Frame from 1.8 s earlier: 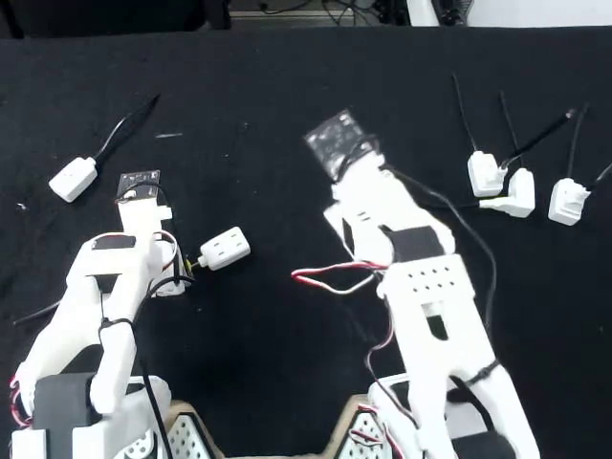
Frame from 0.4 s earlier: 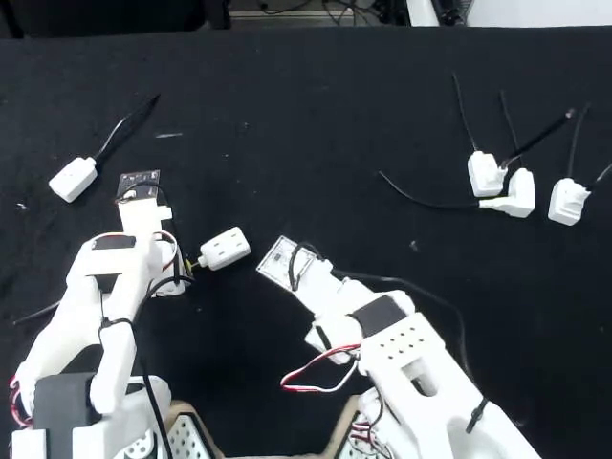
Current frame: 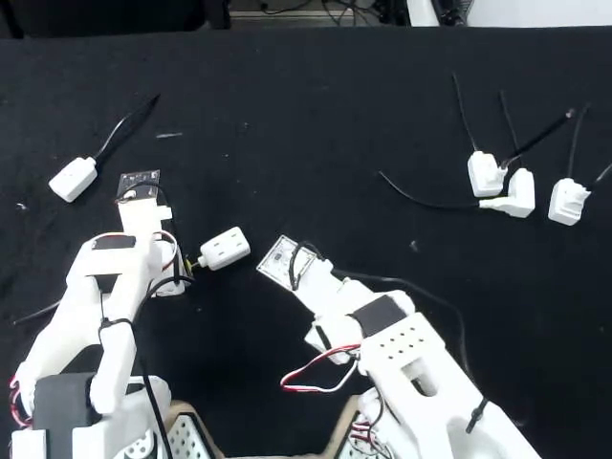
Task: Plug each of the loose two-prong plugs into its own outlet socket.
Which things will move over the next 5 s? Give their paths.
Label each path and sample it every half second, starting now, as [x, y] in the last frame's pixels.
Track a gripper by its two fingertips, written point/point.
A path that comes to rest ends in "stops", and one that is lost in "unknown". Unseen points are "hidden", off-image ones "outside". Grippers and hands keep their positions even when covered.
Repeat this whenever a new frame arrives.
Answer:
white right-angle plug with black cord: hidden hidden [314, 288] [313, 280] [314, 277] [314, 276] [312, 273] [280, 261] hidden hidden hidden
left gripper: [186, 268]/[176, 265] [186, 268]/[176, 265] [186, 268]/[176, 265] [186, 268]/[176, 265] [186, 268]/[176, 265] [186, 268]/[176, 265] [186, 268]/[176, 265] [182, 275]/[161, 270] [179, 261]/[148, 259] [184, 257]/[148, 258] [180, 255]/[146, 258]
right gripper: [320, 314]/[335, 300] [320, 308]/[336, 296] [312, 297]/[327, 284] [311, 290]/[327, 277] [311, 287]/[327, 275] [311, 286]/[327, 273] [308, 283]/[324, 271] [278, 272]/[292, 256] [227, 274]/[239, 257] [218, 276]/[230, 259] [216, 279]/[227, 262]

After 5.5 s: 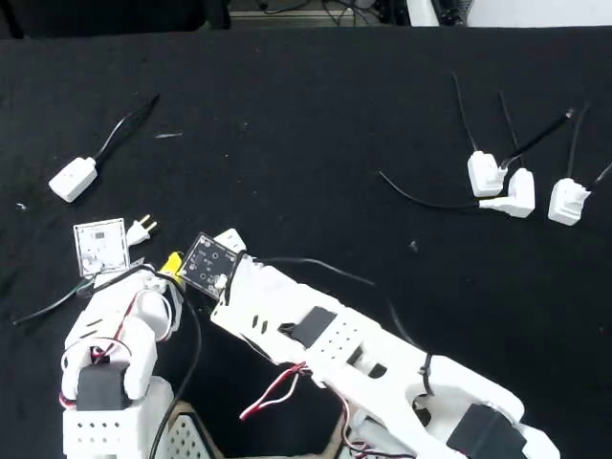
white right-angle plug with black cord: hidden hidden hidden hidden hidden [212, 284] [212, 284] [217, 281] [238, 266] [247, 253] [230, 238]
left gripper: [177, 252]/[142, 258] [163, 244]/[127, 253] [176, 245]/[139, 251] [191, 249]/[156, 251] [190, 247]/[155, 250] [191, 245]/[156, 248] [197, 244]/[163, 246] [198, 244]/[165, 245] [191, 247]/[157, 249] [185, 252]/[151, 255] [146, 266]/[122, 268]
right gripper: [214, 280]/[226, 263] [215, 284]/[227, 267] [214, 286]/[225, 269] [213, 287]/[224, 270] [212, 291]/[223, 274] [211, 295]/[223, 277] [211, 295]/[223, 277] [215, 291]/[227, 274] [235, 276]/[248, 260] [244, 262]/[258, 248] [225, 245]/[242, 232]

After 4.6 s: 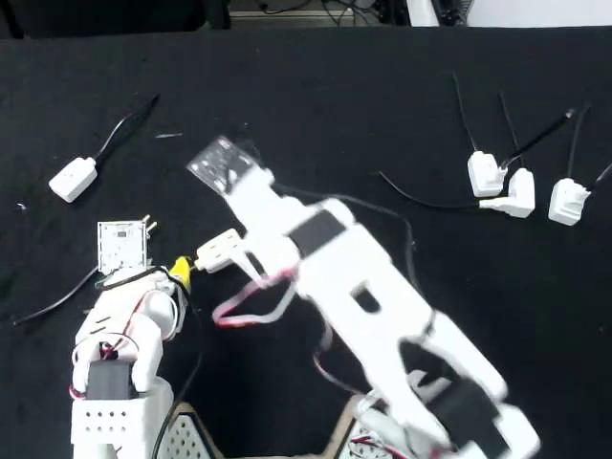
white outlet socket with black cord: [220, 251] [220, 251] [220, 251] [215, 255] [210, 260] stops
white right-angle plug with black cord: [240, 252] [228, 234] [236, 221] [233, 241] [224, 251] [220, 252] [217, 253] [215, 253] [211, 254] [208, 254] [206, 255]
left gripper: [184, 256]/[150, 258] [137, 269]/[115, 271] [137, 289]/[123, 287] [137, 293]/[124, 291] [137, 293]/[124, 291] [137, 293]/[124, 291] [137, 293]/[124, 291] [137, 293]/[124, 291] [137, 293]/[124, 291] [137, 293]/[124, 291] [122, 292]/[106, 292]
right gripper: [236, 260]/[251, 247] [223, 241]/[239, 229] [231, 227]/[247, 215] [228, 247]/[243, 234] [220, 255]/[235, 242] [216, 256]/[231, 243] [212, 256]/[228, 244] [210, 256]/[225, 244] [207, 258]/[221, 245] [203, 259]/[218, 246] [201, 261]/[214, 247]

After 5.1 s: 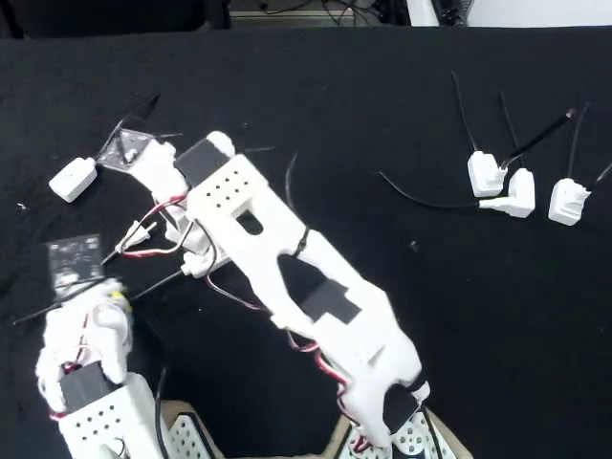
white outlet socket with black cord: [206, 259] [206, 259] [204, 260] [268, 233] [378, 189] [408, 186] [426, 184] hidden [426, 184] stops
white right-angle plug with black cord: [206, 255] [206, 255] hidden hidden [380, 187] [411, 185] [430, 184] hidden [430, 184] stops
left gripper: [118, 292]/[99, 293] [56, 291]/[34, 302] [50, 291]/[30, 303] [49, 290]/[28, 303] [55, 286]/[32, 299] [60, 283]/[36, 296] [63, 281]/[38, 295] [63, 281]/[38, 295] [63, 281]/[38, 295] [66, 283]/[41, 291] [58, 259]/[28, 273]
right gripper: [201, 261]/[214, 247] [203, 263]/[213, 246] [203, 265]/[213, 248] [266, 234]/[280, 221] [372, 185]/[393, 180] [401, 182]/[423, 180] [422, 159]/[453, 159] [401, 135]/[436, 128] [323, 196]/[353, 181] [287, 249]/[312, 234] [283, 258]/[306, 243]

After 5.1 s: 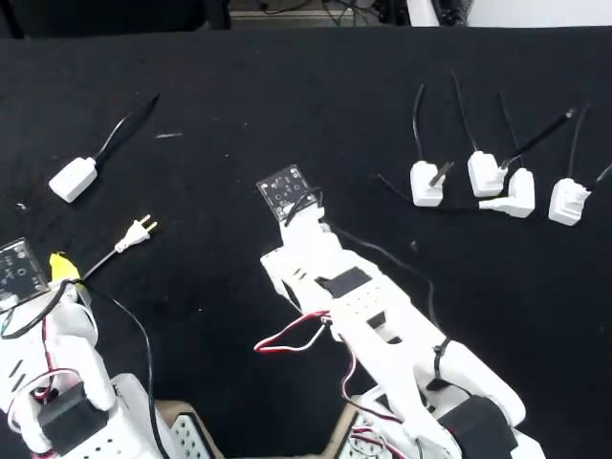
white outlet socket with black cord: [75, 178] [75, 178] [75, 178] [75, 178] [75, 178] [75, 178] [73, 176] [66, 170] [59, 163] [113, 238] [151, 291]
left gripper: [55, 253]/[24, 269] [94, 281]/[73, 283] [83, 262]/[59, 265] [66, 223]/[39, 223] [67, 182]/[39, 179] [94, 159]/[67, 152] [100, 164]/[81, 153] [87, 145]/[72, 139] [74, 126]/[63, 124] [134, 198]/[121, 198] [172, 257]/[158, 255]

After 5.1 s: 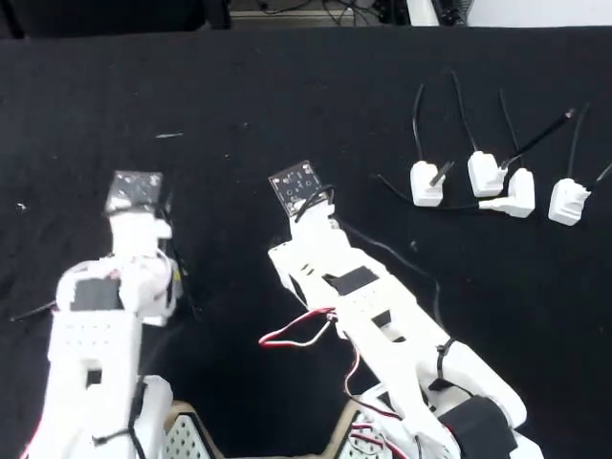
white outlet socket with black cord: [158, 300] [172, 305] [180, 307] [202, 305] [228, 303] [255, 301] [267, 297] [275, 293] [278, 292] [277, 292] [275, 309]
left gripper: [179, 269]/[164, 266] [170, 260]/[136, 261] [165, 290]/[131, 287] [180, 290]/[144, 283] [199, 279]/[160, 269] [218, 268]/[177, 255] [242, 255]/[200, 241] [267, 242]/[225, 227] [267, 226]/[228, 214] [245, 226]/[215, 220] [216, 267]/[195, 268]
right gripper: [289, 252]/[316, 237] [289, 252]/[316, 237] [289, 252]/[316, 237] [304, 245]/[334, 232] [323, 235]/[358, 225] [342, 226]/[382, 218] [346, 224]/[386, 216] stops

